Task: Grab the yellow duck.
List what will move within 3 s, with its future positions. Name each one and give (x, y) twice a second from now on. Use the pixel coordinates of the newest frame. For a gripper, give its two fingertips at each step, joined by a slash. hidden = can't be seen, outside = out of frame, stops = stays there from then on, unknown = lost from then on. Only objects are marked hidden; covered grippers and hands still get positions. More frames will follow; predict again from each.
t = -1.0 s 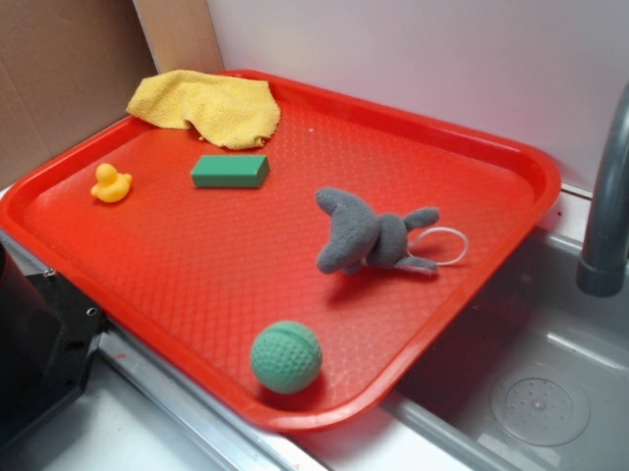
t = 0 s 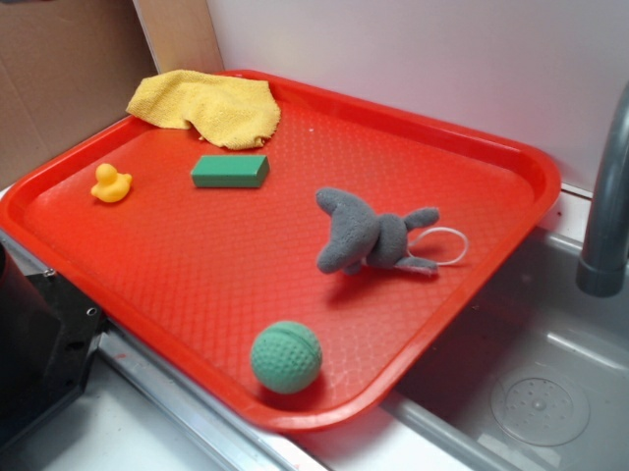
yellow rubber duck: (111, 184) (111, 184) (111, 184) (111, 184) (110, 184) (108, 169) (108, 142)
robot's right gripper: outside outside/(62, 42) (35, 121)/(115, 103) (67, 158)/(138, 142) (85, 183)/(144, 169) (92, 185)/(131, 173) (93, 153)/(124, 147)

